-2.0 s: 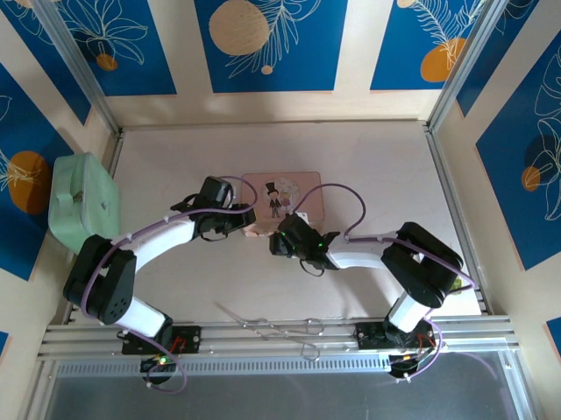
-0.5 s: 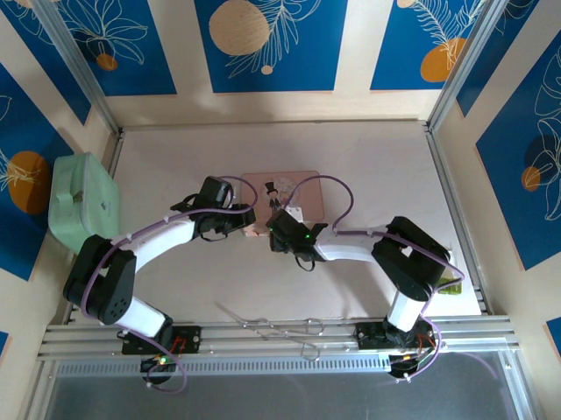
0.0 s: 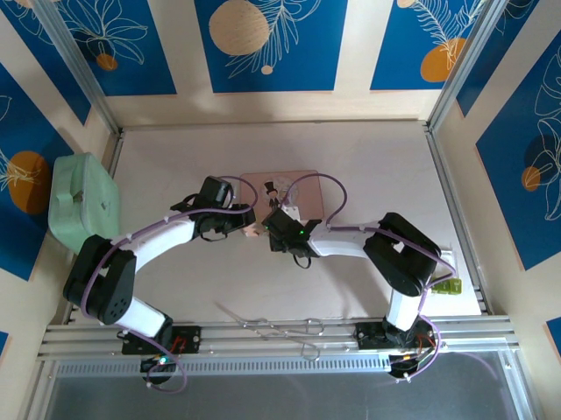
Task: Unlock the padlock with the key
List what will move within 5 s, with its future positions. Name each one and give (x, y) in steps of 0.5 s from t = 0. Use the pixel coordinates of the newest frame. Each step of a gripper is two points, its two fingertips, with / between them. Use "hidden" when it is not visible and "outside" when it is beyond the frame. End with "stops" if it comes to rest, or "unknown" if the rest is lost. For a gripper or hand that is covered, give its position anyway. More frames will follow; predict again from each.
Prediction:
robot's right gripper: (273, 232)/(289, 231) (269, 230)/(282, 229) (272, 227)/(284, 227) (276, 222)/(287, 223) (275, 221)/(288, 222) (270, 219)/(285, 219) (271, 222)/(286, 222) (269, 222)/(285, 222) (266, 219)/(283, 219) (267, 221)/(282, 221) (269, 223)/(283, 223)

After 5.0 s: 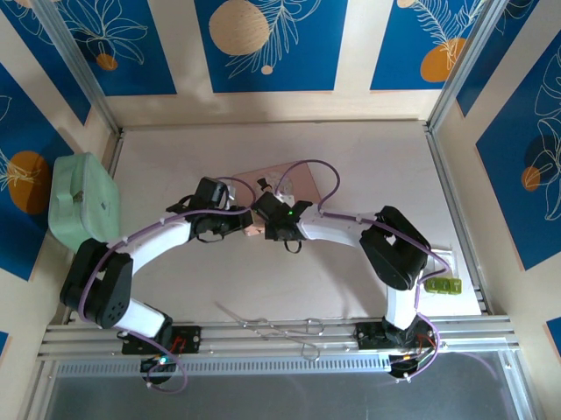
robot's left gripper: (241, 222)/(250, 218) (240, 221)/(249, 218) (238, 219)/(248, 215) (238, 219)/(247, 215) (237, 219)/(247, 216) (237, 218)/(247, 214) (237, 217)/(247, 213) (238, 213)/(248, 209) (226, 197)/(243, 191) (163, 184)/(194, 179) (151, 186)/(183, 182)
robot's right gripper: (269, 223)/(283, 223) (278, 234)/(294, 234) (270, 228)/(284, 228) (274, 232)/(284, 232) (279, 239)/(284, 239) (275, 263)/(279, 261) (281, 267)/(285, 266) (275, 268)/(288, 265) (282, 223)/(305, 221) (345, 196)/(374, 199) (386, 201)/(410, 210)

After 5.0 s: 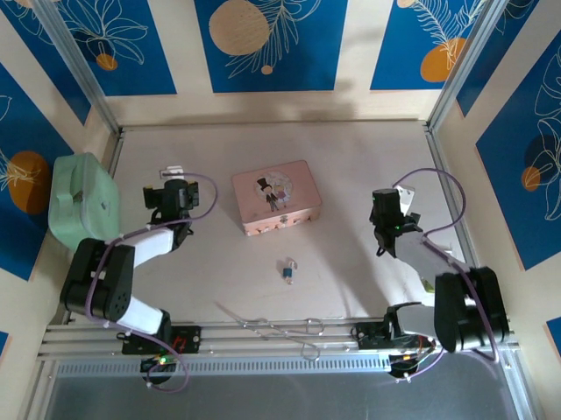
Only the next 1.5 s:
robot's left gripper: (152, 187)/(183, 182) (155, 188)/(186, 187) (159, 196)/(190, 195) (163, 194)/(193, 195)
robot's right gripper: (386, 201)/(409, 210) (371, 184)/(400, 190) (360, 189)/(389, 190) (360, 188)/(389, 189)

